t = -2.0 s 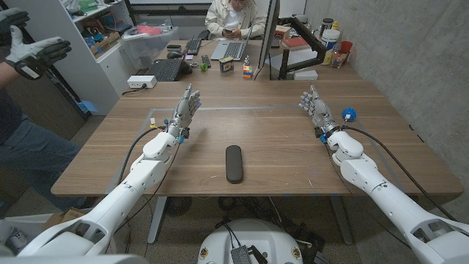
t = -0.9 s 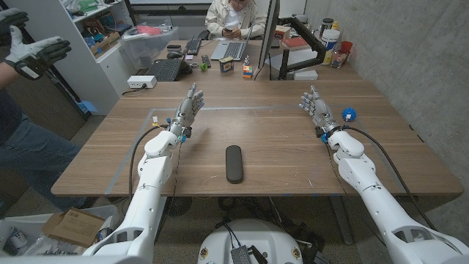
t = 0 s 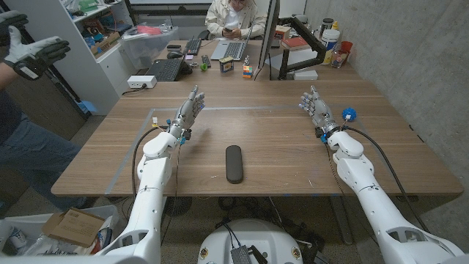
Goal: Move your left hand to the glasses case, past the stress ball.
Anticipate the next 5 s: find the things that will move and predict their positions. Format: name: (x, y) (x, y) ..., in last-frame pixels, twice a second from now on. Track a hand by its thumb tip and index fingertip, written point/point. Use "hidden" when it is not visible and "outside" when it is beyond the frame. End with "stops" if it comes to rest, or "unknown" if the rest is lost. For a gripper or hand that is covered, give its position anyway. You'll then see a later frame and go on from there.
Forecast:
left robot hand: (196, 86)/(203, 94) (198, 87)/(204, 95) (199, 87)/(205, 93) (198, 86)/(204, 92) (199, 84)/(205, 90) (200, 83)/(206, 88) (203, 84)/(209, 88) (207, 84)/(212, 87) (210, 84)/(215, 87) (213, 84)/(218, 87) (214, 85)/(219, 87)
gloved human hand on the left: (0, 4)/(18, 12) (0, 3)/(14, 9) (0, 2)/(10, 7) (0, 1)/(6, 5) outside outside outside outside outside outside outside

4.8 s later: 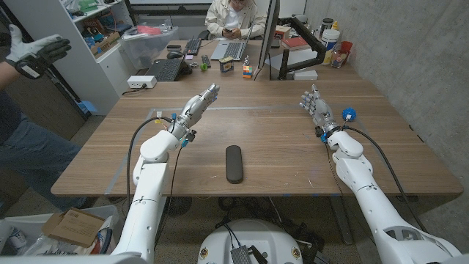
left robot hand: (214, 84)/(219, 87) (215, 85)/(219, 87) (215, 86)/(220, 86) (218, 86)/(221, 86) (222, 89)/(223, 86) (227, 92)/(226, 86) (233, 96)/(232, 89) (237, 101)/(236, 92) (240, 106)/(239, 95) (240, 110)/(239, 98) (240, 113)/(238, 101)
right robot hand: (314, 85)/(305, 92) (313, 84)/(304, 91) (313, 84)/(304, 90) (312, 83)/(304, 90) (312, 82)/(303, 89) (312, 80)/(303, 88) (312, 79)/(303, 86) (312, 78)/(303, 85) stops
gloved human hand on the right: (12, 26)/(60, 36) (12, 25)/(60, 35) (13, 24)/(61, 34) (14, 24)/(61, 34) (15, 22)/(62, 32) (15, 21)/(62, 31) (15, 20)/(62, 30) (14, 19)/(61, 29) stops

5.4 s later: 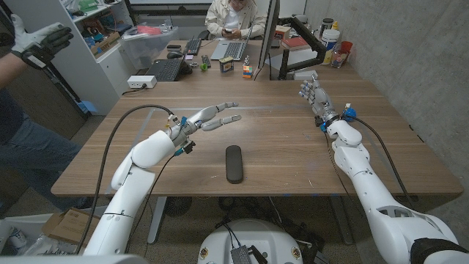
left robot hand: (240, 117)/(238, 104) (242, 121)/(239, 107) (242, 125)/(238, 110) (241, 129)/(237, 112) (242, 133)/(237, 114) (244, 136)/(240, 118) (246, 140)/(243, 121) (246, 144)/(245, 125) (246, 148)/(245, 129) (246, 151)/(245, 132) (246, 153)/(245, 136)

